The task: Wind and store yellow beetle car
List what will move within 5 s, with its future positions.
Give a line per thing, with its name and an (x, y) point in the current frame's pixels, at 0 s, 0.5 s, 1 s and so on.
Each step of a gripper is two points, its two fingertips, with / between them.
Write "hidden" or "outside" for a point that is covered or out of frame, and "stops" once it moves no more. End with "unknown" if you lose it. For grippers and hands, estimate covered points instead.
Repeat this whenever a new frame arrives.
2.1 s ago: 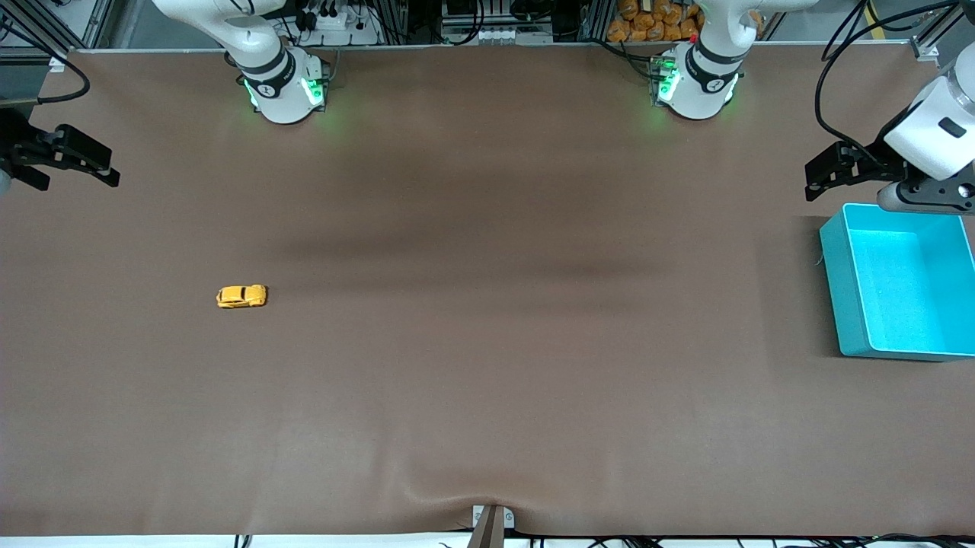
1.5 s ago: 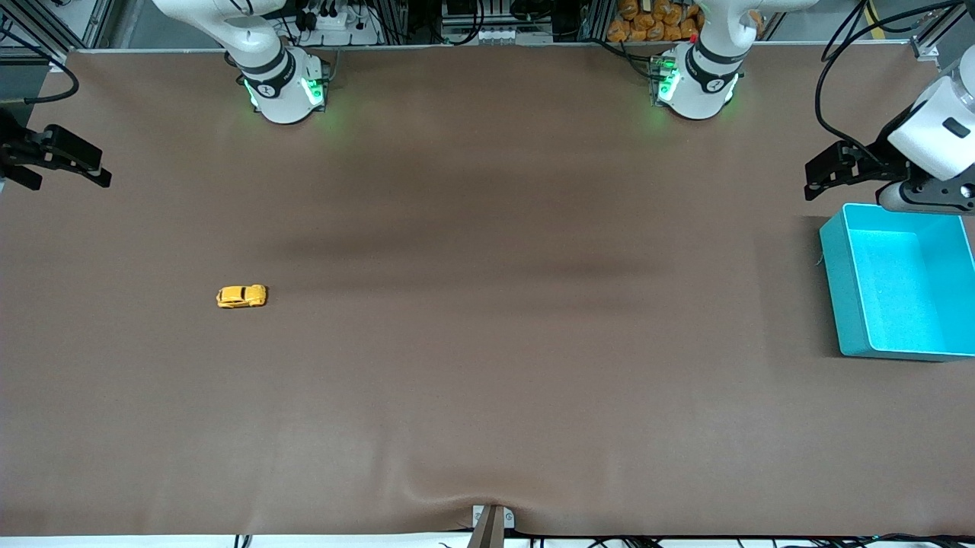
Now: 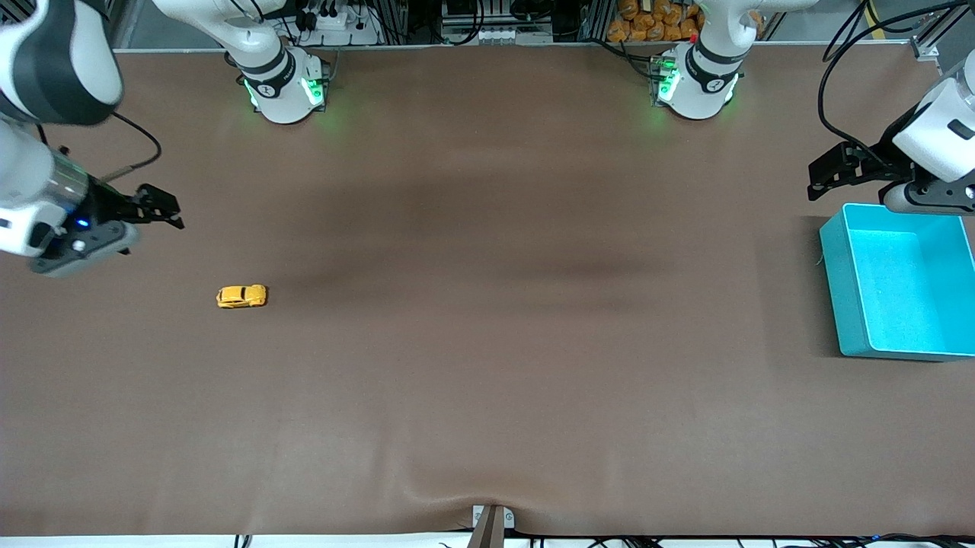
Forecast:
yellow beetle toy car: (242, 295) (242, 295) (242, 295) (242, 295) (242, 295) (242, 295) (242, 295) (242, 295) (237, 296) (226, 297) (216, 298)
robot's right gripper: (130, 249)/(180, 224) (175, 286)/(203, 247) (222, 307)/(234, 266) (239, 307)/(242, 268) (229, 314)/(231, 278) (231, 313)/(232, 282) (234, 310)/(236, 281) (237, 304)/(238, 287) (232, 304)/(233, 287) (220, 305)/(222, 288) (209, 305)/(212, 288)

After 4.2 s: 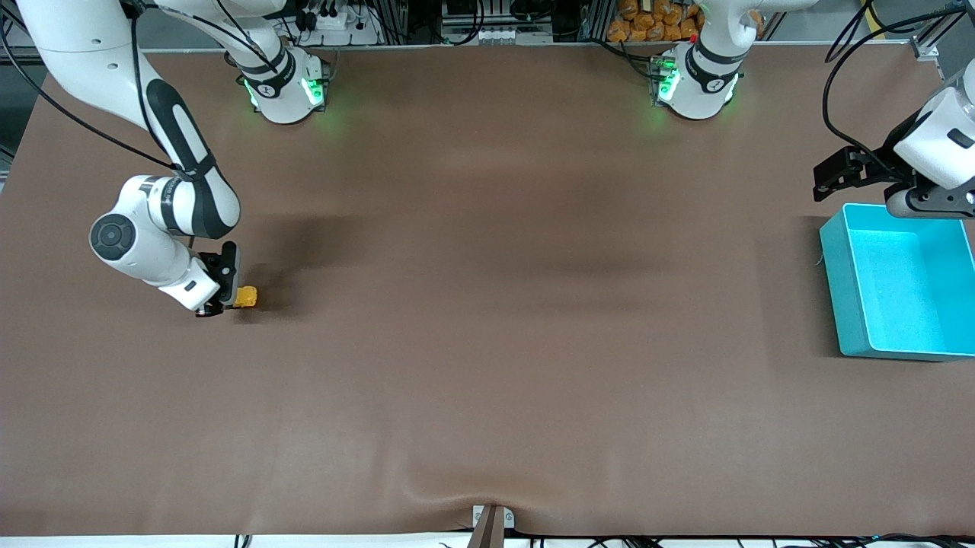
yellow beetle toy car: (233, 297) (223, 297) (212, 298) (201, 298) (189, 299) (178, 300) (165, 300) (157, 300) stops
robot's right gripper: (227, 305)/(229, 288) (216, 305)/(219, 288) (204, 305)/(206, 289) (194, 306)/(196, 289) (182, 306)/(185, 290) (172, 307)/(175, 290) (158, 307)/(161, 291) (148, 307)/(153, 290) stops

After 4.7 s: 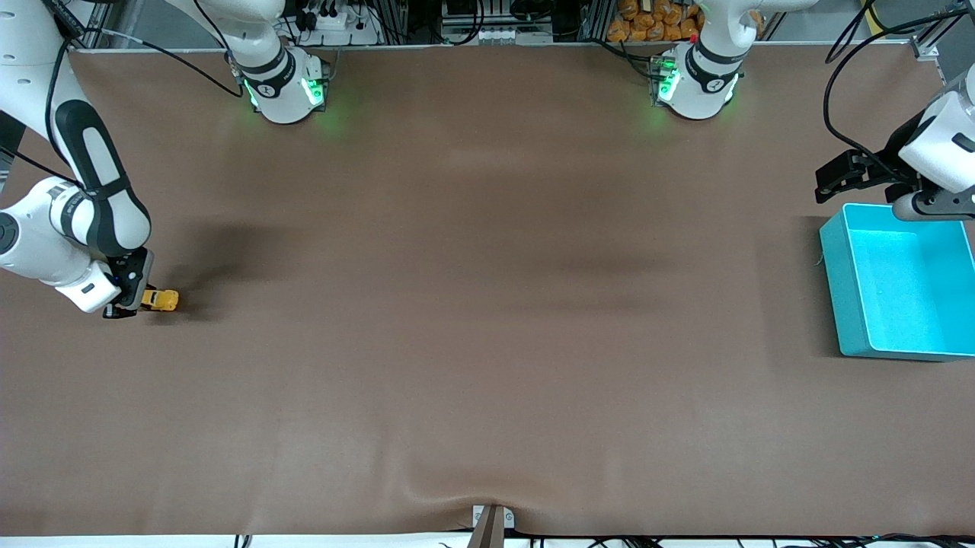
yellow beetle toy car: (154, 300) (153, 300) (152, 300) (169, 300) (272, 300) (461, 293) (647, 278) (797, 262) stops
robot's left gripper: (821, 197)/(885, 196) (821, 197)/(885, 196) (822, 197)/(886, 196) (822, 197)/(886, 196) (821, 197)/(885, 197) (821, 197)/(884, 197) (818, 197)/(881, 196) (810, 200)/(870, 198) (802, 229)/(851, 212) (788, 257)/(810, 218) (794, 274)/(798, 234)
robot's right gripper: (146, 307)/(150, 290) (145, 307)/(149, 291) (145, 307)/(149, 291) (145, 309)/(149, 290) (126, 327)/(132, 288) (120, 329)/(128, 289) (113, 329)/(122, 288) (87, 333)/(102, 290) (0, 340)/(47, 293) (22, 312)/(85, 275) (55, 207)/(109, 186)

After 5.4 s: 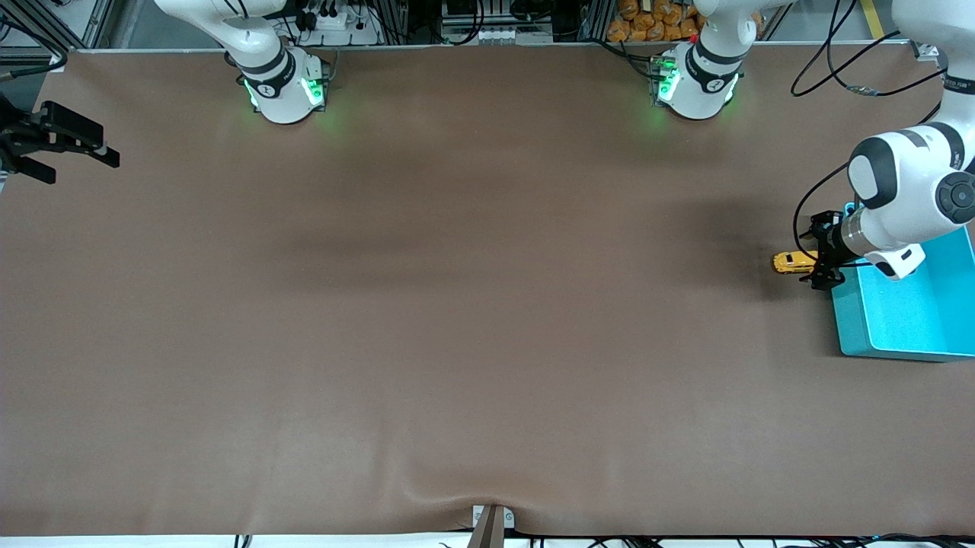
yellow beetle toy car: (798, 262) (798, 262) (798, 262) (798, 262) (795, 265) (815, 249) (906, 236) (913, 255) (910, 269) (899, 279) (895, 280)
robot's left gripper: (803, 279)/(802, 240) (811, 281)/(809, 243) (804, 279)/(802, 242) (801, 273)/(800, 253) (800, 275)/(800, 257) (816, 261)/(825, 244) (903, 241)/(922, 231) (906, 260)/(927, 254) (902, 271)/(923, 269) (890, 281)/(911, 279) (885, 285)/(924, 281)
robot's right gripper: (59, 177)/(116, 161) (51, 204)/(115, 193) (32, 203)/(99, 194) (52, 187)/(115, 177) (54, 185)/(116, 175) (59, 184)/(121, 173) (66, 175)/(130, 166) stops

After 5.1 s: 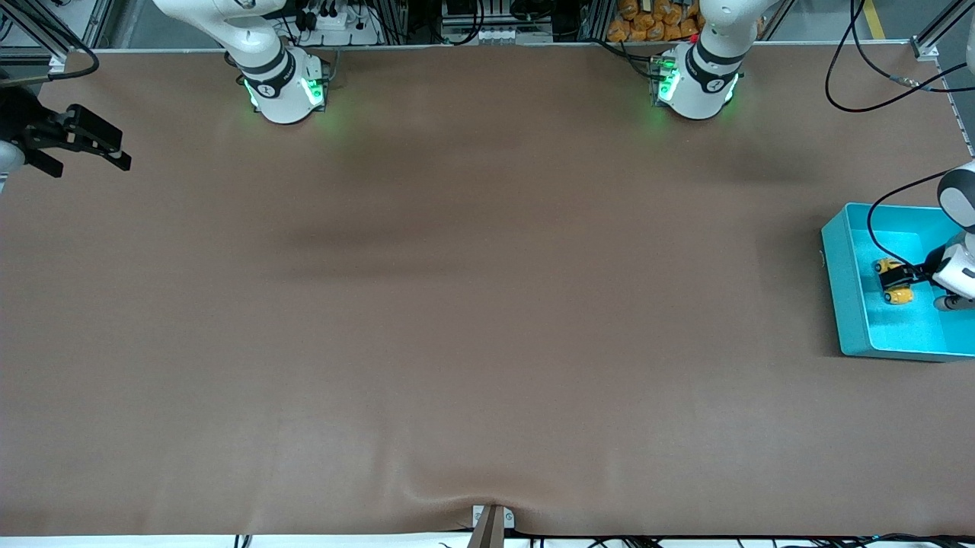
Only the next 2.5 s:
robot's left gripper: (885, 286)/(928, 282) (924, 299)/outside (946, 259)/outside (952, 212)/outside (865, 191)/(934, 199) (851, 167)/(916, 177)

